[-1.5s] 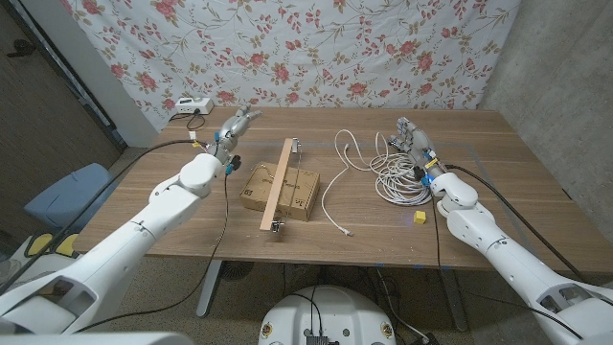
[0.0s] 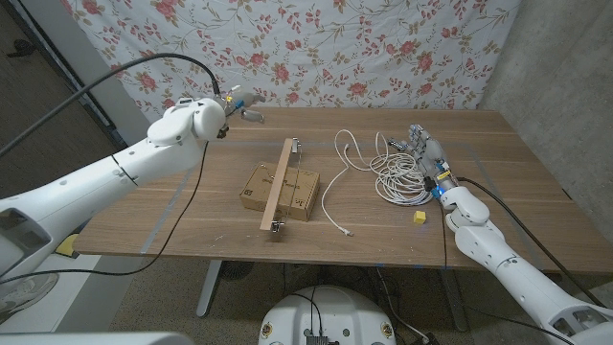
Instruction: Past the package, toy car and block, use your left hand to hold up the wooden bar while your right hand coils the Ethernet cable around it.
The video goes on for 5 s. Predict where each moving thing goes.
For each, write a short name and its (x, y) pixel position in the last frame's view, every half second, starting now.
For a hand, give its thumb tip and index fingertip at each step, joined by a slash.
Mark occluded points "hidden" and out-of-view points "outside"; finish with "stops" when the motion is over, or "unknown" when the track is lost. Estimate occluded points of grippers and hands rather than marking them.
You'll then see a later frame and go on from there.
left robot hand: (262, 120)/(264, 99) (258, 126)/(272, 96) (256, 131)/(278, 103) (263, 140)/(286, 108) (268, 149)/(296, 119) (270, 157)/(305, 133) (271, 161)/(308, 137) (272, 166)/(308, 145) (273, 169)/(311, 149) (274, 171)/(309, 155) (276, 172)/(306, 160)

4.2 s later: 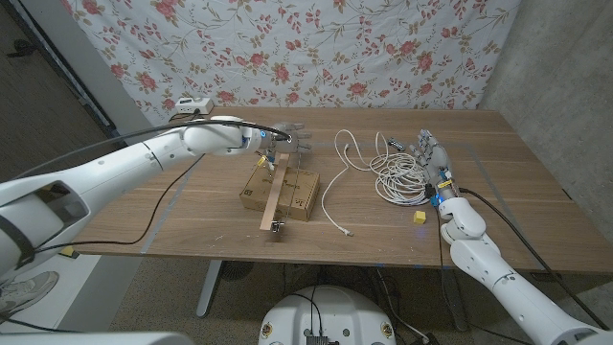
wooden bar with metal clips: (279, 184) (280, 185) (295, 185) (308, 178) (321, 166) (327, 159) (331, 150) (333, 131) (330, 110) (324, 101) (322, 99)
left robot hand: (273, 170)/(311, 150) (274, 172)/(307, 158) (277, 172)/(305, 161) (281, 169)/(303, 157) (286, 165)/(302, 149) (292, 163)/(303, 143) (302, 159)/(305, 137) (312, 146)/(304, 126) (313, 127)/(300, 109) (307, 119)/(293, 101) (305, 116)/(291, 98)
right robot hand: (410, 146)/(422, 130) (410, 145)/(421, 128) (409, 143)/(421, 126) (409, 141)/(421, 125) (410, 140)/(421, 125) (411, 140)/(422, 124) (412, 139)/(423, 123) (413, 138)/(423, 122) (413, 140)/(420, 124) (406, 131)/(406, 124) (391, 140)/(389, 127)

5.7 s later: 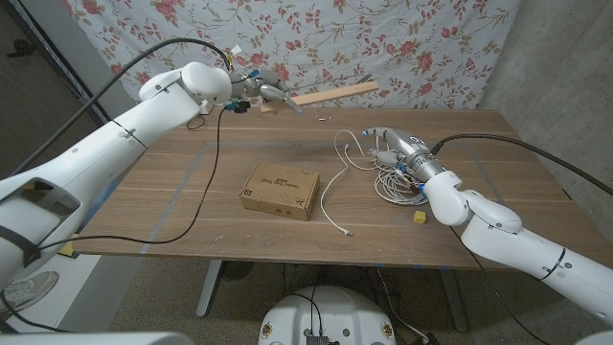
white Ethernet cable: (387, 177) (387, 177) (387, 177) (387, 177) (387, 177) (387, 177) (387, 177) (387, 174) (391, 171) (395, 168) (395, 165)
right robot hand: (370, 151)/(364, 132) (362, 160)/(354, 142) (354, 169)/(343, 152) (347, 177)/(335, 162) (346, 182)/(333, 170) (345, 184)/(334, 177) (339, 177)/(334, 175) (344, 158)/(338, 156) (362, 137)/(356, 133) (389, 117)/(385, 111) (405, 99)/(402, 94)

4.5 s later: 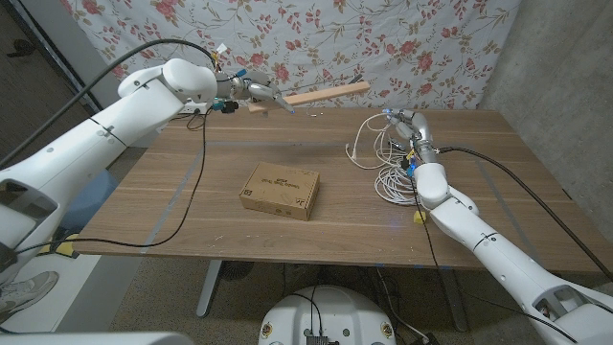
wooden bar with metal clips: (309, 97) (311, 98) (315, 103) (319, 108) (321, 110) (325, 105) (328, 101) (326, 93) (325, 85) (325, 79) (326, 74)
white Ethernet cable: (395, 168) (395, 165) (396, 162) (395, 159) stops
left robot hand: (293, 112)/(281, 95) (295, 114)/(282, 96) (300, 119)/(286, 100) (304, 122)/(290, 103) (306, 124)/(292, 105) (309, 120)/(295, 101) (312, 116)/(298, 98) (311, 109)/(297, 91) (311, 102)/(296, 84) (311, 97)/(296, 79) (314, 93)/(297, 76)
right robot hand: (389, 117)/(385, 111) (405, 99)/(402, 94) (407, 85)/(405, 79) (398, 70)/(397, 63) (384, 57)/(384, 49) (377, 53)/(376, 45) (369, 49)/(367, 41) (373, 72)/(371, 64) (377, 94)/(375, 88) (378, 114)/(376, 107) (378, 128)/(377, 121)

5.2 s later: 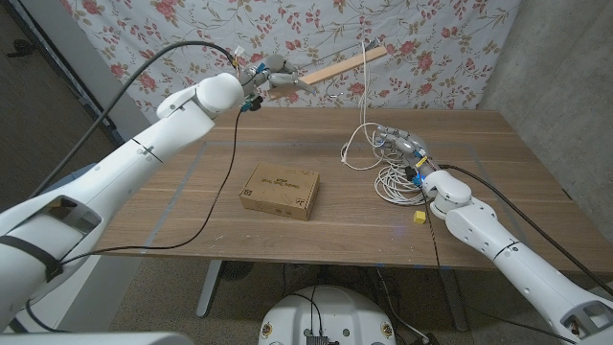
wooden bar with metal clips: (327, 72) (334, 76) (339, 83) (340, 92) (341, 103) (339, 114) (336, 119) (333, 118) (329, 114) (326, 102) (324, 89)
white Ethernet cable: (391, 159) (393, 159) (394, 160) (394, 162) (393, 163) (392, 161) (389, 159) (387, 155) (386, 152) (386, 149) (386, 147)
left robot hand: (315, 92)/(298, 75) (320, 96)/(304, 78) (323, 101)/(307, 83) (324, 107)/(308, 90) (325, 117)/(309, 99) (323, 126)/(307, 108) (320, 129)/(304, 110) (317, 129)/(303, 111) (315, 126)/(300, 108) (313, 115)/(298, 98) (311, 104)/(296, 88)
right robot hand: (378, 133)/(377, 127) (392, 124)/(390, 117) (397, 111)/(396, 103) (396, 104)/(394, 98) (396, 101)/(394, 94) (385, 84)/(385, 77) (374, 73)/(373, 65) (361, 51)/(361, 44) (364, 28)/(364, 21) (383, 22)/(384, 14) (402, 16)/(404, 7)

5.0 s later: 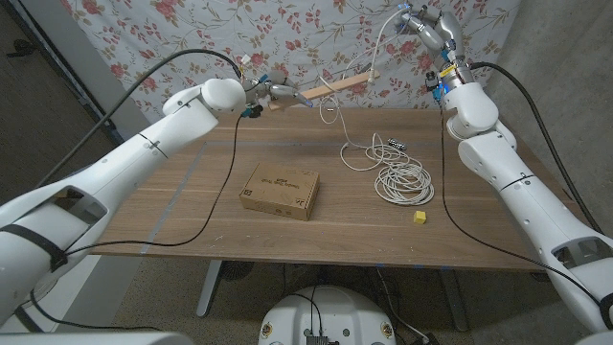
wooden bar with metal clips: (324, 89) (324, 77) (326, 70) (331, 71) (337, 78) (342, 85) (340, 93) (340, 101) (340, 107) (339, 112) (338, 118)
white Ethernet cable: (386, 147) (386, 149) (386, 150) (387, 152) (387, 155) stops
left robot hand: (311, 104)/(296, 88) (312, 96)/(297, 79) (314, 90)/(299, 74) (318, 90)/(303, 75) (321, 87)/(306, 77) (324, 81)/(308, 80) (320, 89)/(307, 87) (320, 96)/(306, 94) (320, 101)/(306, 100) (319, 106)/(306, 104) (319, 110)/(306, 109)
right robot hand: (402, 16)/(404, 7) (397, 42)/(401, 34) (393, 70)/(397, 62) (388, 95)/(391, 86) (385, 111)/(386, 103) (382, 124)/(384, 116) (383, 120)/(385, 113) (382, 114)/(384, 108) (381, 103)/(383, 96) (381, 90)/(383, 82) (381, 76)/(382, 69)

